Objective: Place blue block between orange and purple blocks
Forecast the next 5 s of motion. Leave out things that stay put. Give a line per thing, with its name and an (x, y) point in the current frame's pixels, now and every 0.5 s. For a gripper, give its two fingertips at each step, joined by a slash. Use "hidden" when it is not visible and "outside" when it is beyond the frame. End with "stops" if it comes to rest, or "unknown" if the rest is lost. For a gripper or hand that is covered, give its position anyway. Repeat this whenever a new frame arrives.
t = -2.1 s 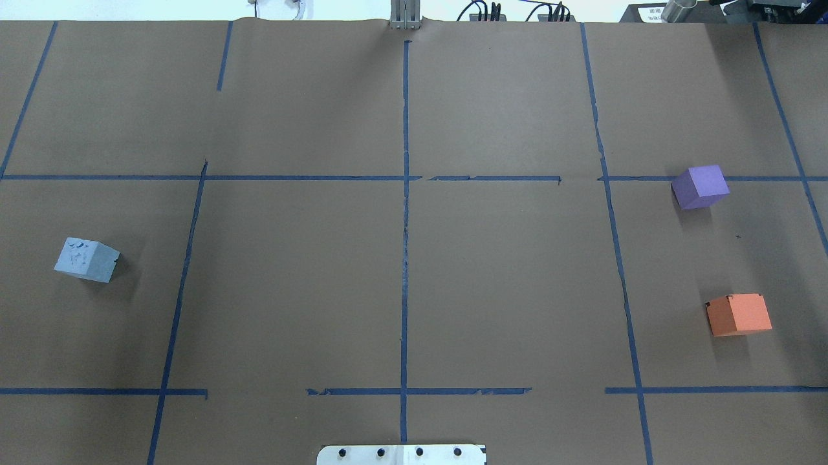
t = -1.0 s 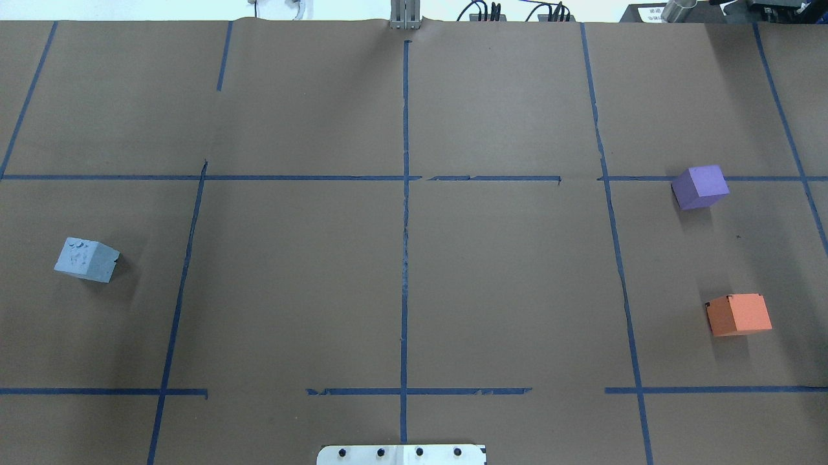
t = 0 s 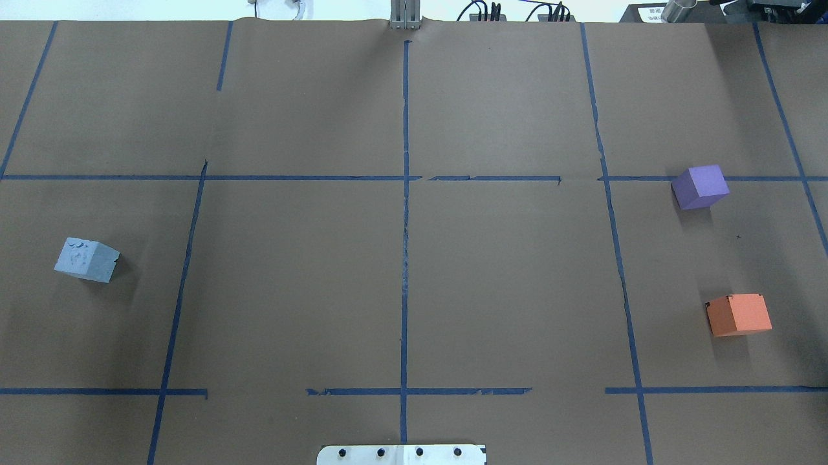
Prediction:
light blue block: (87, 260) (87, 260) (87, 260) (87, 260) (109, 248) (213, 244) (344, 243) (400, 250) (409, 252) stops
robot's left gripper: outside outside/(2, 231) (48, 251)/(94, 257) (66, 262)/(112, 271) (94, 252)/(124, 259) (201, 207)/(230, 212) (335, 236)/(366, 240) (387, 254)/(417, 256) (392, 253)/(425, 256) (386, 234)/(435, 237) (310, 217)/(362, 220)
robot's right gripper: outside outside outside outside outside outside outside outside outside (799, 216)/outside (641, 203)/(692, 204)

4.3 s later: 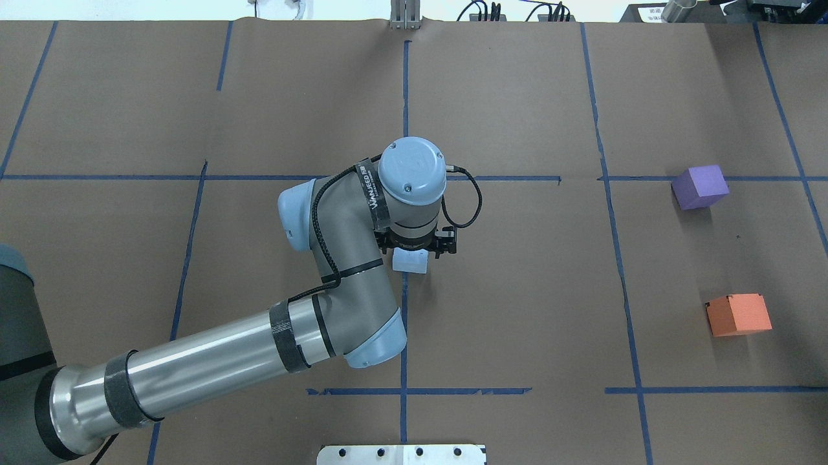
light blue block: (410, 252) (410, 252) (410, 252) (410, 252) (410, 252) (410, 252) (410, 252) (410, 252) (410, 252) (411, 252) (512, 236)
robot's left gripper: (387, 248)/(433, 252) (359, 219)/(411, 221) (254, 214)/(306, 221) (190, 213)/(243, 223) stops
robot's right gripper: outside (725, 203)/(776, 199) (548, 216)/(600, 220) (430, 234)/(481, 244) (404, 241)/(453, 251) (394, 246)/(443, 249) (393, 251)/(442, 251) (389, 250)/(438, 250) (388, 249)/(435, 249) (399, 250)/(429, 250) (489, 233)/(520, 234)

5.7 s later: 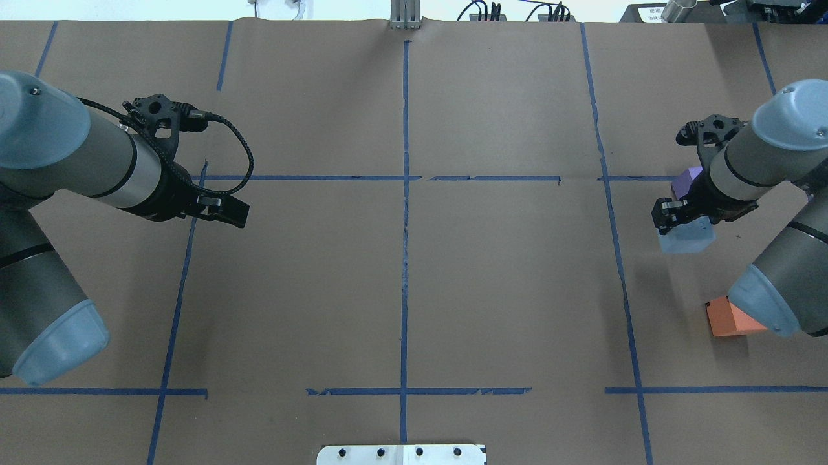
light blue block: (684, 232) (711, 251) stops
robot's left gripper: (188, 211)/(242, 220) (188, 211)/(242, 220) (188, 210)/(242, 219) (188, 210)/(242, 219) (189, 210)/(242, 218) (189, 209)/(243, 218) (190, 209)/(243, 218) (180, 210)/(234, 219) (84, 194)/(136, 213) outside outside
robot's right gripper: (660, 233)/(693, 230) (689, 254)/(722, 252) (689, 259)/(720, 257) (697, 251)/(729, 250) (695, 249)/(726, 248) (693, 248)/(724, 247) (689, 246)/(728, 245) (696, 231)/(746, 229) (779, 207)/outside outside outside

